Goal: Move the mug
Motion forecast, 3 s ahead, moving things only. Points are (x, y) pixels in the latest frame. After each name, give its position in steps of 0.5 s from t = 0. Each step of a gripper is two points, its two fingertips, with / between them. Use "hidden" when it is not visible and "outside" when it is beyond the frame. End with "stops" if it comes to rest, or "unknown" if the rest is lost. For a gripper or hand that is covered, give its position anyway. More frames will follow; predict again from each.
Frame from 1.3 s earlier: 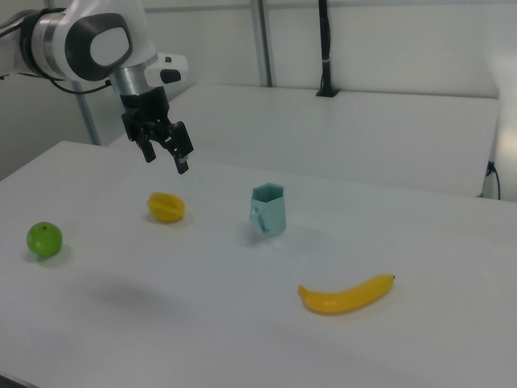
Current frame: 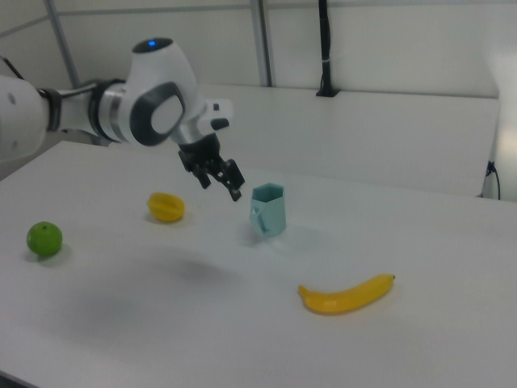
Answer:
light blue mug: (268, 210) (268, 210) (261, 210) (228, 212) (195, 213) (186, 232) (177, 251)
gripper: (237, 198)/(209, 188) (261, 223)/(235, 213) (261, 224)/(252, 221) (251, 217)/(244, 215) (183, 230)/(175, 228) (165, 262)/(157, 260) (171, 269)/(141, 262)

